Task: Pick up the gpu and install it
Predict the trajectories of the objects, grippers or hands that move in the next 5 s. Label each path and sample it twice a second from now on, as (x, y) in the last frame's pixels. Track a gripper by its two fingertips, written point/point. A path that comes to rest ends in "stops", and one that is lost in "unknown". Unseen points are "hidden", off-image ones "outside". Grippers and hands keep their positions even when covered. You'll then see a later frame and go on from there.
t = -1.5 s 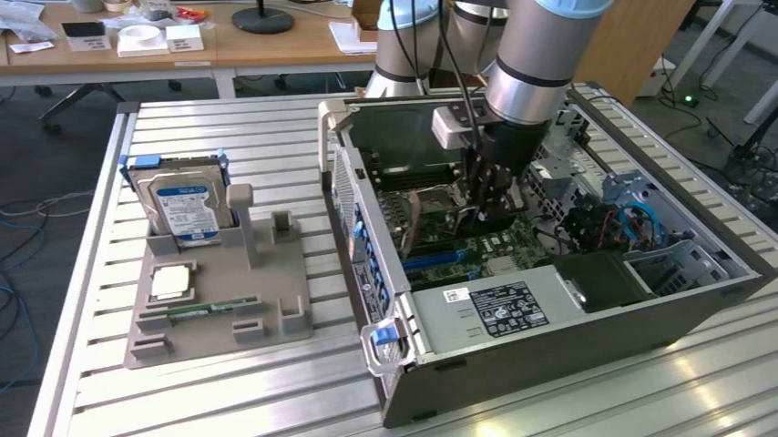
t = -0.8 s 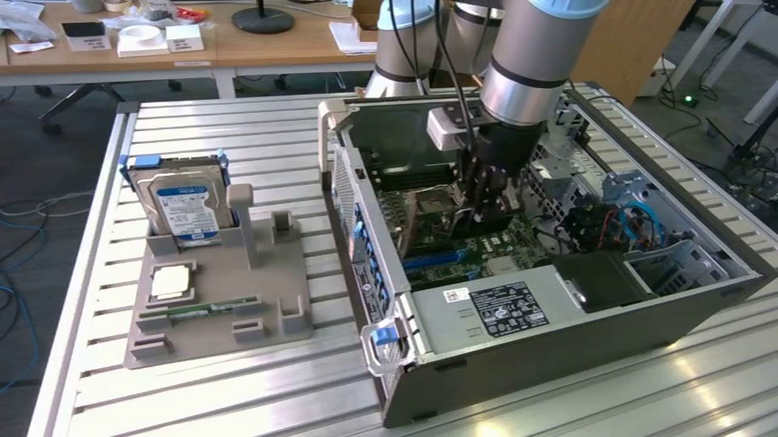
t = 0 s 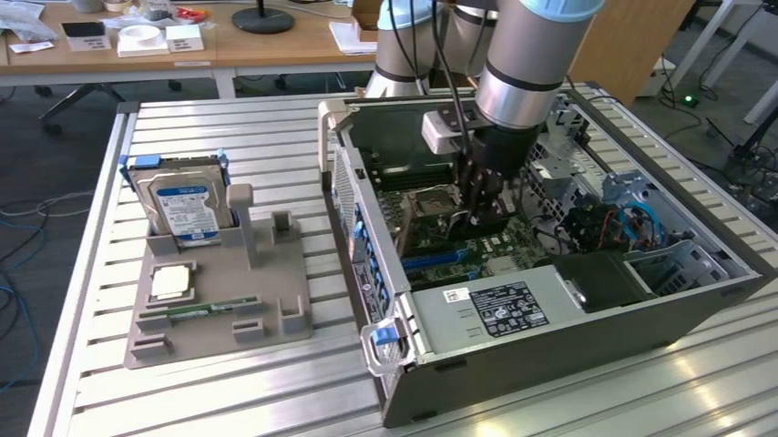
graphics card: (452, 231) (450, 232) (448, 234) (446, 235) (445, 237) (443, 238) (442, 239) (440, 240) stops
gripper: (404, 218)/(410, 227) (401, 219)/(407, 229) (400, 221)/(405, 230) (398, 222)/(403, 232) (396, 223)/(402, 233) (396, 224)/(401, 233) (394, 225)/(400, 234) (392, 226)/(398, 236) stops

